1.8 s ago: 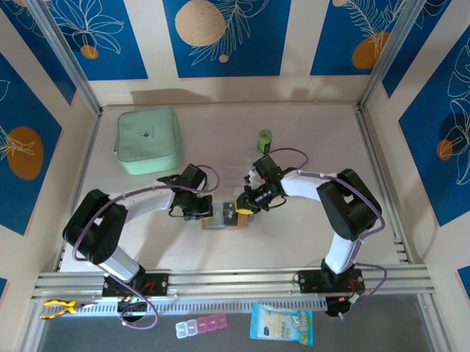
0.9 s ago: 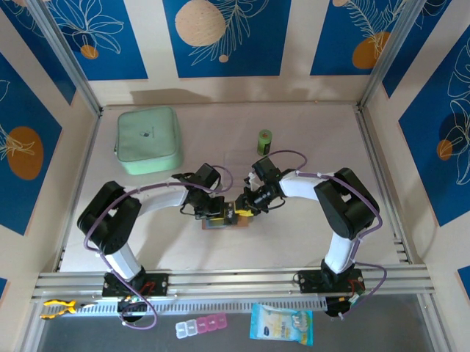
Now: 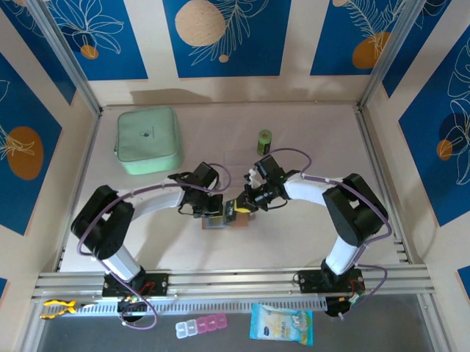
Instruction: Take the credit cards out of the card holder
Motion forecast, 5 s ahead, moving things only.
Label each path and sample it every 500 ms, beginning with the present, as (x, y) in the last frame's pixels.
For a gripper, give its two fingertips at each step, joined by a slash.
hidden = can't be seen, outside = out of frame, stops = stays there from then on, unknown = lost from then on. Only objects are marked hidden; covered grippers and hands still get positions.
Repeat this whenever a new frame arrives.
black credit card: (231, 211) (239, 196) (247, 172) (241, 169) (244, 171) (244, 175) stops
robot's left gripper: (221, 214)/(221, 214) (208, 199)/(209, 199) (197, 204)/(198, 204) (194, 205)/(195, 205) (194, 207)/(195, 206) (196, 202)/(196, 202) (201, 197)/(201, 197) stops
robot's right gripper: (239, 203)/(240, 203) (250, 187)/(251, 187) (257, 164)/(257, 163) (249, 158)/(249, 158) (254, 164)/(254, 164) (251, 160)/(253, 155) (254, 158)/(256, 157) (251, 163)/(251, 163) (249, 162)/(249, 162) (248, 158)/(248, 158) (248, 162)/(248, 162)

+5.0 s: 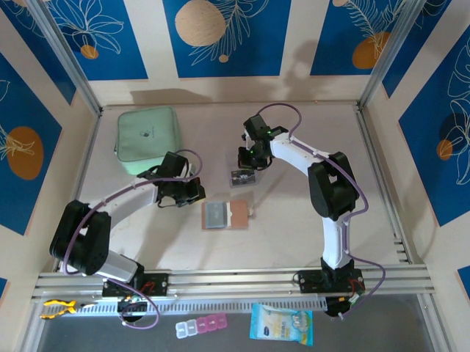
robot's left gripper: (204, 196)/(204, 196) (204, 196)/(205, 196) (204, 196)/(205, 196) (205, 199)/(205, 199) (204, 213)/(205, 213) (201, 216)/(202, 216) (200, 216)/(201, 216) (200, 216)/(200, 215) (201, 212)/(201, 211) (209, 209)/(212, 208) (207, 213)/(214, 210)
robot's right gripper: (248, 162)/(248, 162) (248, 164)/(248, 164) (248, 165)/(249, 165) (242, 162)/(243, 162) (230, 197)/(231, 197) (219, 200)/(227, 202) (218, 205)/(222, 206) (220, 208)/(225, 209) stops

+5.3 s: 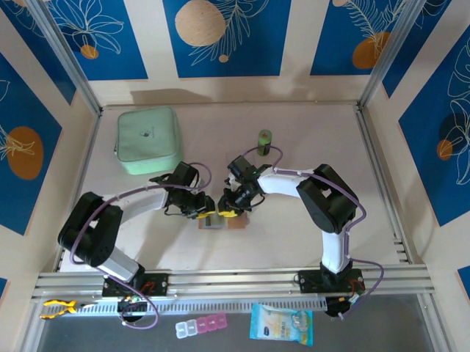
robot's left gripper: (209, 213)/(214, 211) (212, 213)/(216, 211) (222, 210)/(229, 208) (232, 213)/(242, 210) (225, 206)/(234, 203) (205, 210)/(210, 208) (203, 215)/(207, 214) stops
robot's right gripper: (224, 208)/(229, 209) (225, 207)/(230, 209) (235, 196)/(241, 198) (250, 196)/(256, 199) (243, 197)/(249, 199) (228, 201)/(234, 202) (223, 203)/(227, 205) (221, 206)/(225, 207) (222, 207)/(226, 208) stops

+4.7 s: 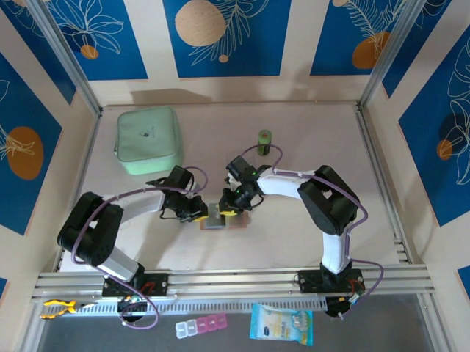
black credit card: (217, 215) (219, 214) (220, 214) (220, 214) (220, 214) (220, 214) (220, 214) (220, 214) (220, 214) (221, 214) (228, 212)
robot's right gripper: (225, 206)/(229, 207) (226, 206)/(230, 206) (226, 203)/(230, 204) (230, 204)/(234, 205) (229, 203)/(233, 204) (229, 204)/(233, 205) (228, 205)/(232, 207) (229, 207)/(233, 208) (227, 208)/(230, 209) (228, 209)/(230, 209) (236, 205)/(236, 205)

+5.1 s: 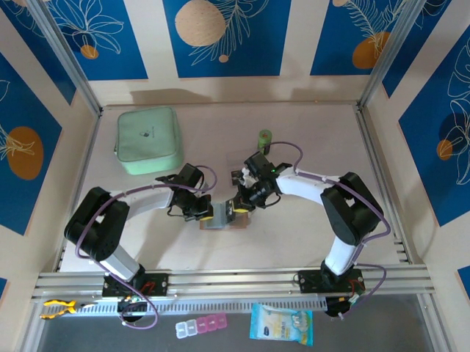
black credit card: (230, 211) (239, 188) (244, 172) (245, 167) (246, 174) (245, 178) (244, 180) (244, 180) hidden hidden hidden
robot's left gripper: (212, 216)/(212, 216) (212, 213)/(213, 213) (210, 208)/(210, 208) (208, 206)/(209, 205) (207, 207)/(208, 206) (205, 207)/(207, 206) (206, 208)/(207, 207) (206, 208)/(207, 208) (204, 214)/(204, 213) (202, 218)/(203, 218) (202, 220)/(202, 220)
robot's right gripper: (239, 204)/(239, 204) (248, 182)/(249, 182) (255, 164)/(255, 163) (257, 160)/(257, 159) (256, 170)/(256, 169) (255, 169)/(256, 165) (253, 158)/(256, 155) (242, 177)/(244, 177) (225, 197)/(228, 198) (223, 204)/(226, 204) (218, 207)/(223, 208)

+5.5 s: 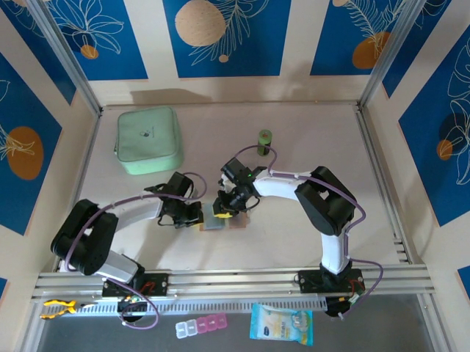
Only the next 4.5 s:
robot's left gripper: (201, 221)/(201, 221) (200, 221)/(201, 221) (203, 212)/(205, 211) (208, 213)/(214, 210) (210, 214)/(215, 212) (215, 207)/(221, 205) (228, 205)/(238, 202) (233, 208)/(243, 205) (215, 204)/(223, 201) (203, 214)/(207, 212)
robot's right gripper: (218, 209)/(223, 210) (222, 209)/(226, 210) (225, 210)/(229, 211) (225, 210)/(229, 211) (225, 210)/(229, 211) (228, 202)/(232, 203) (245, 197)/(249, 199) (250, 199)/(255, 200) (233, 202)/(236, 203) (224, 204)/(227, 205)

